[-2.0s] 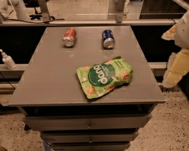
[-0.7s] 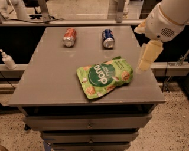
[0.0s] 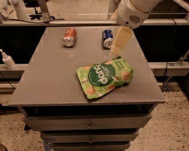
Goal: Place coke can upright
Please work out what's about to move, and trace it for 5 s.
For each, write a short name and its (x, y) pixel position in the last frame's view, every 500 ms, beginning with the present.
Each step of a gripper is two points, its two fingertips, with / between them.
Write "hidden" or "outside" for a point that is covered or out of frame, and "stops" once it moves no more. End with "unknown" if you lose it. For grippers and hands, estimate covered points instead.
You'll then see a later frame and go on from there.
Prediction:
robot gripper: (110, 19)/(112, 56) (109, 19)/(112, 56) (103, 14)/(108, 53) (96, 8)/(105, 47) (89, 7)/(102, 42) (86, 6)/(103, 40) (83, 6)/(104, 39) (76, 7)/(104, 35) (70, 13)/(100, 34) (63, 19)/(95, 34) (61, 22)/(93, 34)

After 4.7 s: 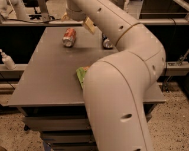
red coke can: (69, 37) (69, 37) (69, 37) (69, 37) (69, 37) (70, 37) (71, 36) (69, 32) (67, 30) (64, 25) (55, 16)
robot gripper: (61, 20)/(94, 34) (60, 23)/(92, 35) (59, 25)/(91, 35) (58, 27)/(90, 36) (60, 32)/(88, 38) (62, 36)/(85, 40) (65, 37)/(79, 39) (62, 33)/(77, 35) (61, 31)/(76, 34) (57, 26)/(73, 28) (47, 15)/(64, 16)

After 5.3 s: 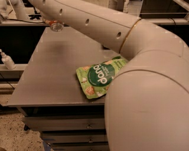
red coke can: (54, 19) (52, 23) (52, 24) (54, 23) (53, 22) (52, 22) (53, 24) (57, 27) (58, 33) (55, 31) (56, 28)
robot gripper: (45, 21)/(63, 20) (43, 25)/(61, 23) (43, 27)/(60, 24) (46, 25)/(58, 20) (45, 24)/(57, 18) (44, 24)/(55, 18) (45, 27)/(53, 19) (50, 31)/(55, 22) (51, 38)/(56, 29) (50, 36)/(54, 27) (51, 34)/(55, 24)

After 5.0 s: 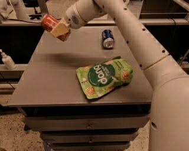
red coke can: (56, 28) (66, 27) (72, 27) (75, 27) (78, 24) (85, 26) (92, 36) (96, 42) (100, 43) (103, 44) (105, 48)
robot gripper: (51, 34)/(55, 24) (62, 34)/(65, 24) (68, 34)/(71, 23) (72, 34)/(74, 23) (75, 32)/(77, 20) (82, 34)/(84, 22) (89, 44)/(91, 31) (94, 49)/(97, 36) (98, 50)/(100, 37) (101, 51)/(103, 39) (103, 55)/(106, 43)

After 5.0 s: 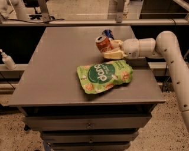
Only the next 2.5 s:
red coke can: (105, 48) (105, 48) (105, 48) (112, 51) stops
green rice chip bag: (104, 76) (104, 76) (104, 76) (105, 76) (107, 80) (107, 81)
robot gripper: (103, 55)/(106, 43) (103, 55)/(106, 43) (102, 55)/(106, 43) (109, 62)/(114, 45) (117, 67)/(120, 42) (123, 69)/(125, 40)

